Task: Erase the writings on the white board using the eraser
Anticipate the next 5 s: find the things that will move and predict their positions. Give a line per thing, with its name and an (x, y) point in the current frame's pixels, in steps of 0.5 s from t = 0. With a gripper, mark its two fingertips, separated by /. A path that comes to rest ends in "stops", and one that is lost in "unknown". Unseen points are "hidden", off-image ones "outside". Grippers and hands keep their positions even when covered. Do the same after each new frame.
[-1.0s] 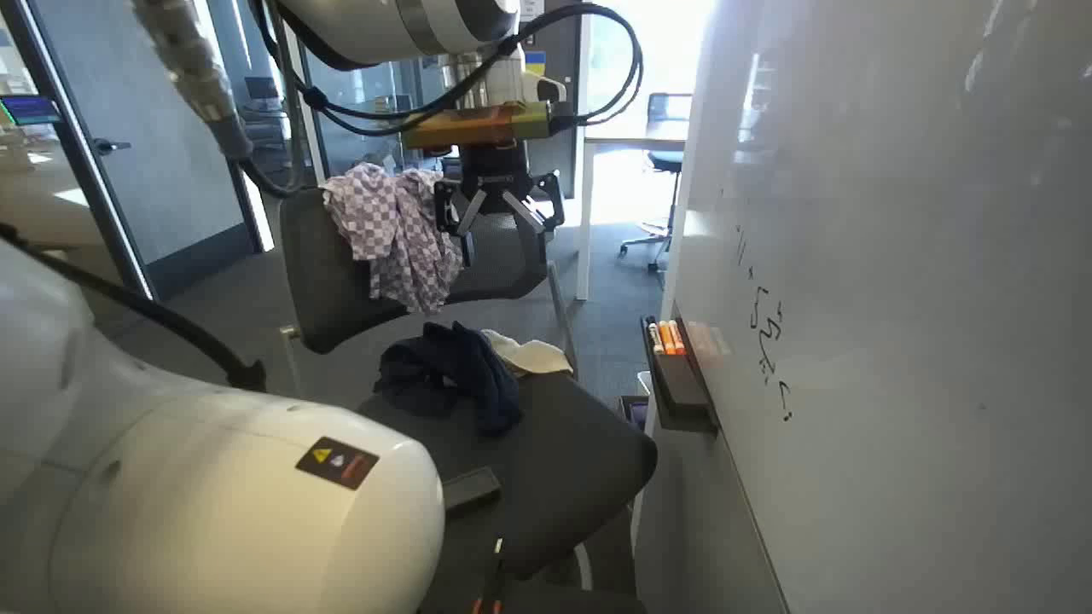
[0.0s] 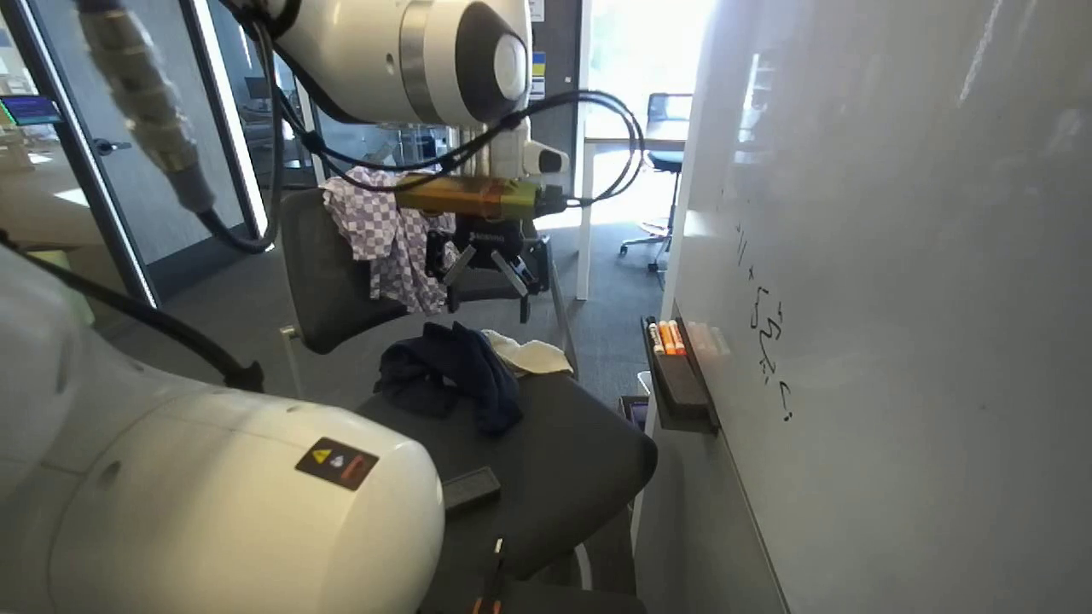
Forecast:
black whiteboard eraser: (457, 495) (457, 495) (457, 495) (458, 490) (462, 471) stops
gripper: (526, 318)/(460, 311) (540, 386)/(483, 371) (529, 498)/(477, 480) (496, 528)/(446, 510) (493, 478)/(444, 472) (497, 491)/(439, 502) (503, 486)/(445, 512) (476, 458)/(430, 491) (482, 438)/(454, 470) (496, 457)/(473, 489) (490, 459)/(467, 492)

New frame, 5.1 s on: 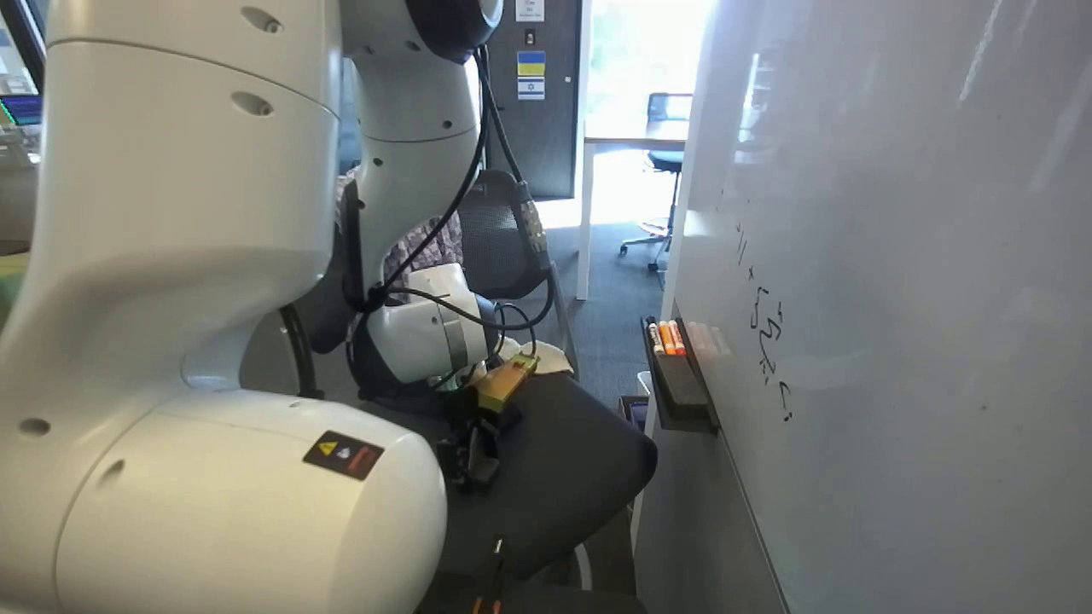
black whiteboard eraser: (462, 464) (464, 467) (465, 470) (468, 470) (492, 432) (517, 395) (526, 352) (548, 305) (620, 293) (695, 283) (751, 276)
gripper: (490, 459)/(466, 492) (481, 452)/(456, 486) (469, 458)/(452, 481) (475, 468)/(456, 488) (502, 439)/(481, 461) (529, 388)/(512, 416) (533, 341)/(522, 376) (555, 286)/(551, 323) (609, 259)/(607, 298) (694, 225)/(692, 266) (760, 253)/(750, 294)

